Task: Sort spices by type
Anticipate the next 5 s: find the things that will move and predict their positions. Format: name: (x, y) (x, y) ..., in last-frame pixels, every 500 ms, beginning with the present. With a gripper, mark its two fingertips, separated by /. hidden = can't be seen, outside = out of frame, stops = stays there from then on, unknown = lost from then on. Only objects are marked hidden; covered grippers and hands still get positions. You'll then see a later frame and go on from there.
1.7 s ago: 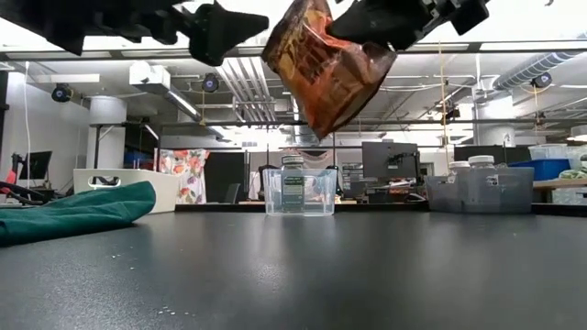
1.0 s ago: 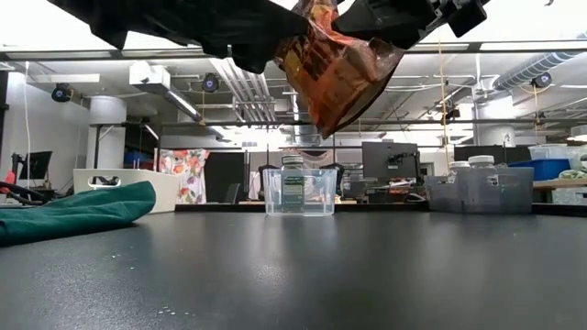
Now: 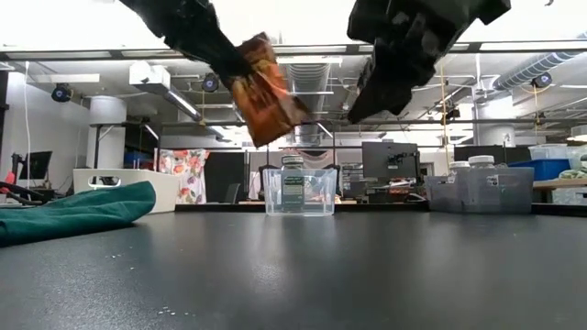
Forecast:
orange spice bag: (264, 94) (193, 118) (149, 146) (135, 166) (135, 171) (139, 181) hidden hidden hidden hidden hidden
left gripper: (251, 72)/(247, 77) (185, 101)/(187, 103) (145, 134)/(150, 133) (135, 156)/(140, 155) (136, 162)/(141, 161) (135, 161)/(144, 160) (135, 162)/(146, 162) (148, 126)/(154, 127) (164, 80)/(165, 83) (168, 58)/(166, 62) (156, 68)/(153, 72)
right gripper: (351, 123)/(347, 116) (348, 123)/(343, 117) (346, 124)/(341, 117) (345, 123)/(339, 116) (344, 122)/(338, 115) (345, 123)/(339, 117) (345, 125)/(339, 119) (348, 94)/(345, 91) (352, 54)/(352, 56) (374, 31)/(377, 36) (430, 40)/(430, 42)

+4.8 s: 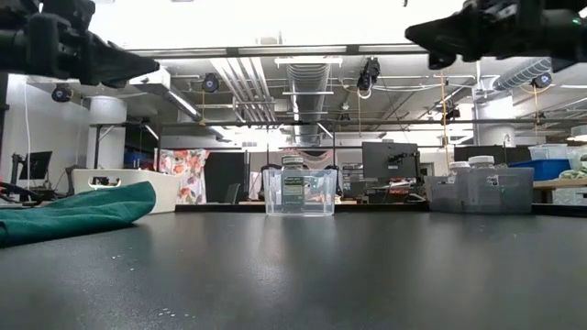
left gripper: (160, 65)/(157, 69) (150, 72)/(147, 76) (152, 91)/(149, 95) (155, 104)/(152, 108) (156, 108)/(153, 113) stops
right gripper: (405, 32)/(407, 37) (468, 53)/(465, 49) (491, 51)/(486, 46) (490, 65)/(484, 59) (488, 75)/(482, 69) (487, 84)/(481, 78) stops

